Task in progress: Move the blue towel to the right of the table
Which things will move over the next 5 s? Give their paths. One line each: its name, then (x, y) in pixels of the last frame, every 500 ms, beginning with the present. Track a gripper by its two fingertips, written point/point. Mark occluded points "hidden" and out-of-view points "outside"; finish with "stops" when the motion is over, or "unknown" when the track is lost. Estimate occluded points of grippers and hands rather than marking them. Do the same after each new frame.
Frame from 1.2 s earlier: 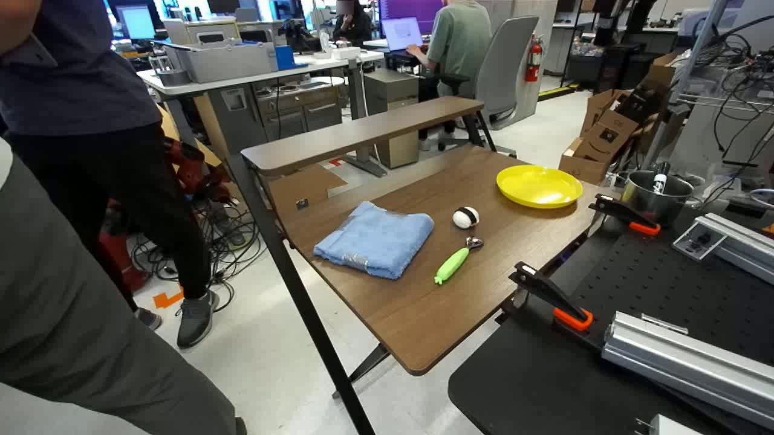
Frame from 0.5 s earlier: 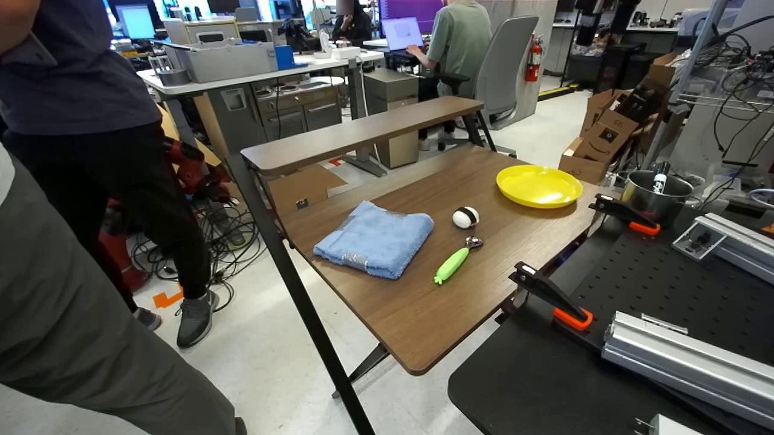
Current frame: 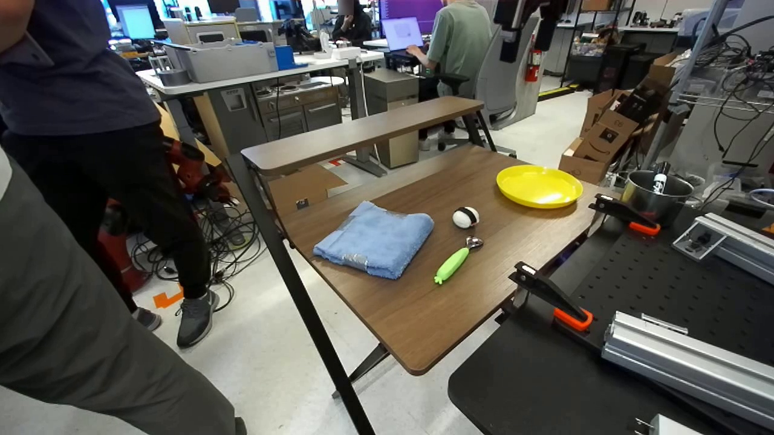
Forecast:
blue folded towel: (374, 239) (374, 239) (374, 239) (374, 239) (374, 239) (374, 239) (373, 239) (372, 237) (374, 231) (386, 221) (406, 208)
gripper: (541, 49)/(510, 60) (493, 82)/(462, 95) (454, 126)/(424, 143) (434, 161)/(403, 181) (421, 190)/(390, 215) (406, 209)/(375, 236) (392, 217)/(361, 245) (387, 219)/(357, 246) (388, 214)/(359, 239) (398, 204)/(370, 229) (418, 194)/(390, 217)

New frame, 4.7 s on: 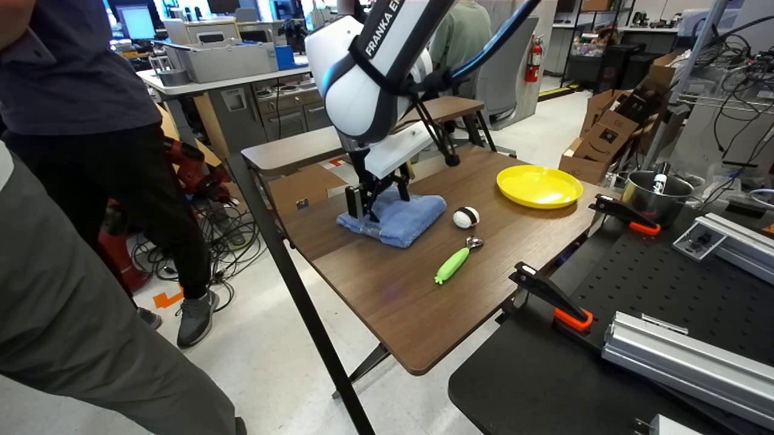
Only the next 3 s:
blue folded towel: (392, 216) (413, 203) (433, 193) (452, 185) (467, 178) stops
yellow plate: (539, 186) (539, 186) (539, 186) (548, 187) (557, 187) stops
gripper: (404, 200)/(377, 224) (425, 194)/(399, 216) (444, 185)/(418, 205) (464, 179)/(437, 196) (482, 173)/(452, 185) (474, 161)/(443, 170) (471, 144)/(439, 152)

